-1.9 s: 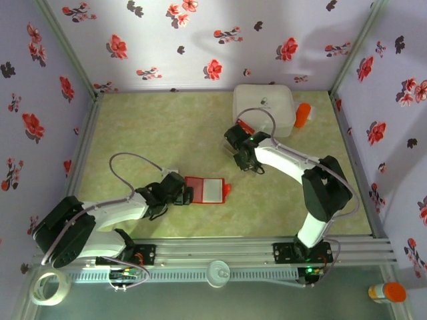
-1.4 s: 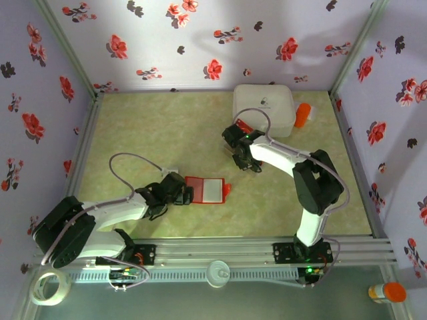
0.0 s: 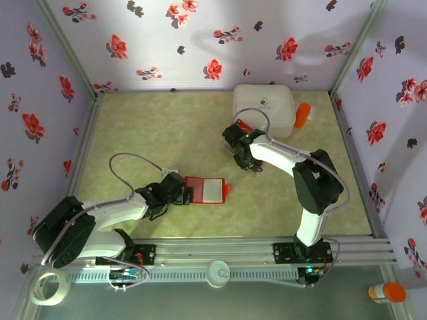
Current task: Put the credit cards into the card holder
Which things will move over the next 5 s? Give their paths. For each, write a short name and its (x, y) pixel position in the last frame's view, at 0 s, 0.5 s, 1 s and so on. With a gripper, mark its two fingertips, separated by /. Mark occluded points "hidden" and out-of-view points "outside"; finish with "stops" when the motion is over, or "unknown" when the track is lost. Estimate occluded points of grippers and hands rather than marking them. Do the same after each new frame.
black credit card: hidden hidden (250, 167) (234, 169) (218, 172) (205, 175) (202, 179) (204, 180) (207, 179) stops
robot's right gripper: (250, 163)/(256, 160) (251, 164)/(255, 162) (250, 164)/(252, 163) (247, 158)/(247, 157) (223, 172)/(223, 172) (207, 177)/(207, 177) (205, 182)/(206, 182) (205, 183)/(205, 183) (212, 182)/(212, 182) stops

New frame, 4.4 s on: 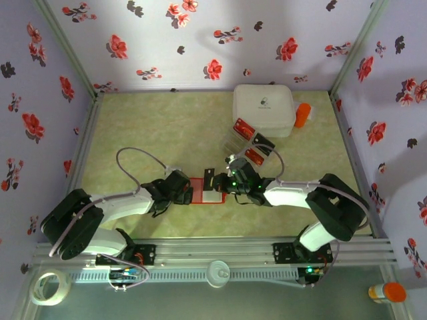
black credit card: (209, 179) (208, 181) (207, 183) (207, 184) (206, 187) (207, 189) (206, 190) (203, 191) (203, 191) (200, 191) (197, 190)
robot's right gripper: (213, 182)/(213, 182) (211, 184)/(212, 184) (210, 184)/(211, 184) (210, 187)/(210, 187) (210, 190)/(210, 190) (210, 192)/(210, 192) (210, 193)/(210, 193) (207, 194)/(207, 194) (209, 187)/(212, 187) (209, 190)/(209, 190) (201, 189)/(201, 189)

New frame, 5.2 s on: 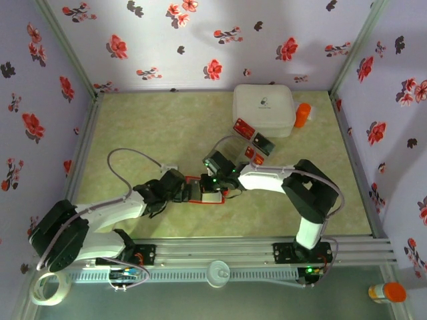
robot's left gripper: (163, 186)/(186, 188) (159, 192)/(182, 193) (158, 193)/(182, 194) (158, 193)/(182, 194) (156, 191)/(179, 191) (156, 191)/(179, 191) (161, 181)/(185, 180) (174, 181)/(197, 182) (178, 183)/(201, 185) (180, 184)/(203, 186) (183, 185)/(205, 188)
robot's right gripper: (202, 188)/(202, 188) (203, 188)/(203, 188) (201, 190)/(202, 190) (200, 190)/(200, 190) (202, 188)/(202, 188) (201, 190)/(201, 190) (211, 175)/(212, 175) (218, 178)/(218, 178) (217, 183)/(217, 183) (215, 183)/(215, 183) (212, 184)/(212, 184)

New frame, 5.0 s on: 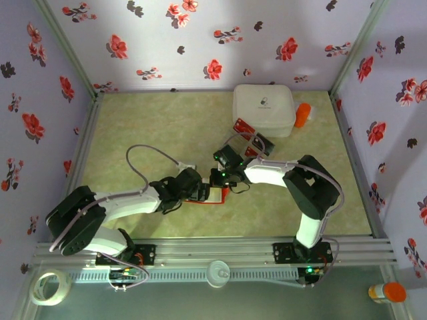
robot's right gripper: (212, 184)/(212, 184) (212, 184)/(212, 184) (212, 183)/(212, 184) (212, 183)/(212, 183) (208, 180)/(215, 180) (210, 183)/(218, 184) (209, 185)/(211, 185) (204, 184)/(208, 185) (204, 182)/(213, 183) (204, 183)/(215, 185) (203, 179)/(213, 182)

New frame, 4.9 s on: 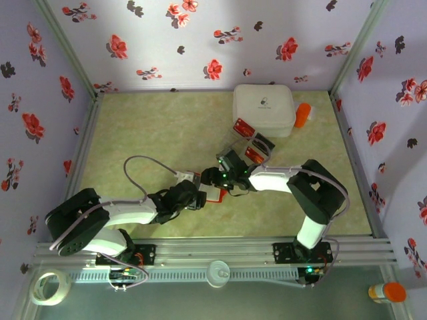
robot's left gripper: (185, 191)/(203, 194) (185, 191)/(204, 194) (181, 186)/(203, 189) (166, 180)/(189, 180) (160, 182)/(183, 182) (160, 184)/(183, 184) (161, 185)/(185, 185) (174, 175)/(197, 176) (164, 182)/(187, 182) (162, 185)/(185, 185) (164, 186)/(187, 186)
robot's right gripper: (203, 180)/(214, 183) (200, 177)/(209, 180) (198, 175)/(206, 179) (186, 171)/(195, 175) (183, 176)/(192, 180) (183, 172)/(192, 177) (193, 167)/(201, 172) (213, 164)/(224, 167) (222, 180)/(234, 182) (227, 183)/(227, 183) (229, 185)/(229, 185)

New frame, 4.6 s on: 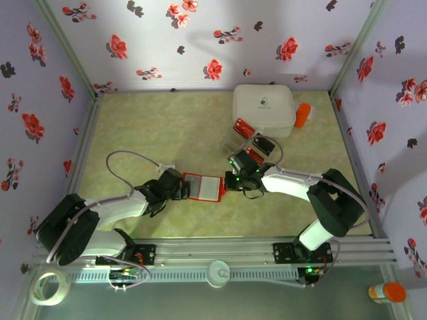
robot's right gripper: (227, 184)/(228, 184) (229, 185)/(230, 185) (229, 184)/(236, 183) (225, 174)/(231, 174) (206, 183)/(207, 183) (200, 185)/(200, 185) (199, 185)/(199, 185) (199, 185)/(199, 185) (211, 150)/(217, 150) (223, 152)/(229, 149) (226, 153)/(231, 150)

